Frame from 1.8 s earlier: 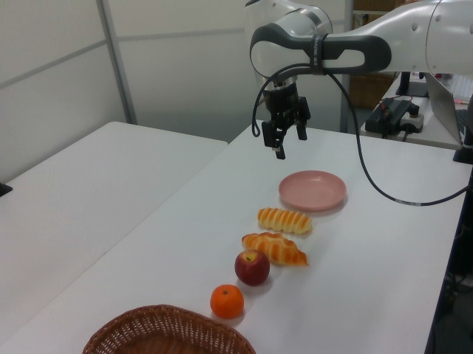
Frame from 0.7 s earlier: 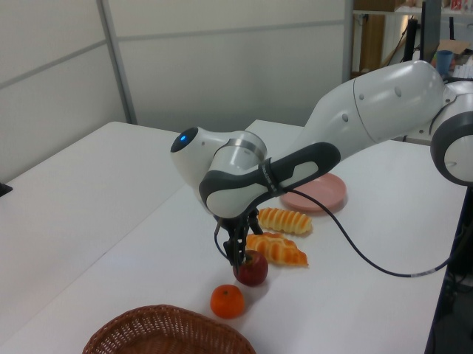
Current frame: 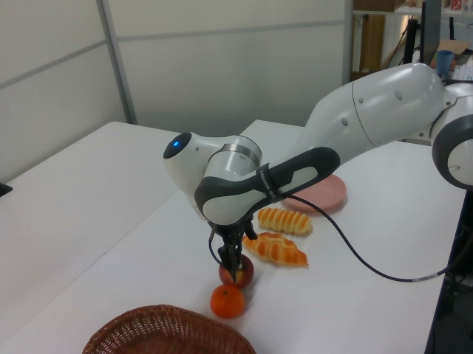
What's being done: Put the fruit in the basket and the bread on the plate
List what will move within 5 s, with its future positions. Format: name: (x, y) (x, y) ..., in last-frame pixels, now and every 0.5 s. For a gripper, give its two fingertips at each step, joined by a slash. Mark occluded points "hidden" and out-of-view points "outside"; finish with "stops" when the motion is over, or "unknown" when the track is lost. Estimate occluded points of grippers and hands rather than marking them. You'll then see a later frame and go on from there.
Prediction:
red apple: (236, 271) (234, 270) (231, 271) (230, 271) (214, 251) (185, 305) (184, 329) (184, 332) (186, 333) (190, 335) (190, 337)
croissant: (275, 249) (275, 249) (275, 249) (275, 249) (275, 249) (275, 249) (275, 249) (275, 249) (275, 249) (274, 243) (282, 202)
gripper: (253, 240)/(245, 270) (251, 237)/(242, 267) (228, 244)/(219, 274) (232, 258)/(225, 288) (226, 243)/(217, 271) (175, 279)/(164, 316) (196, 314)/outside (214, 226)/(196, 256) (274, 226)/(265, 254) (278, 236)/(273, 255) (271, 198)/(269, 200)

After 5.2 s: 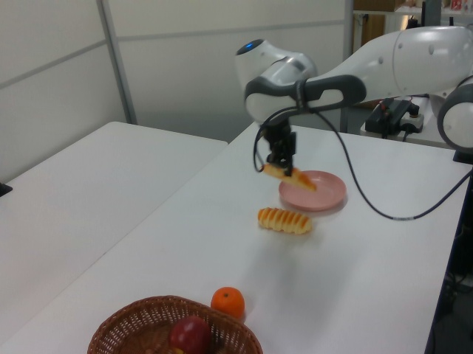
red apple: (190, 337) (191, 336) (190, 337) (191, 336) (191, 336) (191, 336) (191, 336) (191, 338) (191, 338) (172, 342) (164, 353)
orange: (228, 304) (228, 304) (228, 304) (228, 304) (228, 304) (228, 304) (230, 298) (211, 277) (156, 322) (122, 340) (121, 342)
croissant: (290, 176) (317, 187) (313, 196) stops
gripper: (290, 173)/(289, 176) (320, 182)/(318, 186) (289, 165)/(277, 177) (236, 237)/(225, 259) (236, 268)/(224, 291) (237, 286)/(225, 311) (238, 289)/(229, 311) (221, 270)/(211, 292) (170, 289)/(157, 321) (186, 250)/(168, 280) (269, 200)/(252, 221)

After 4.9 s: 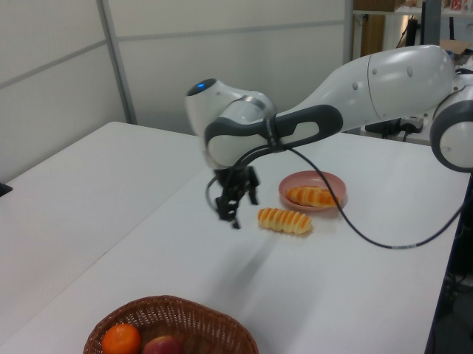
ridged bread roll: (285, 221) (285, 221) (286, 220) (282, 197) (323, 171) (322, 172) stops
gripper: (254, 206)/(236, 229) (289, 200)/(274, 223) (288, 210)/(279, 226) (282, 192)/(279, 196) (328, 161)/(325, 164) (321, 156)/(308, 166) (297, 142)/(277, 155) (284, 149)/(265, 165) (276, 148)/(258, 164) (280, 140)/(261, 156) (282, 142)/(263, 157)

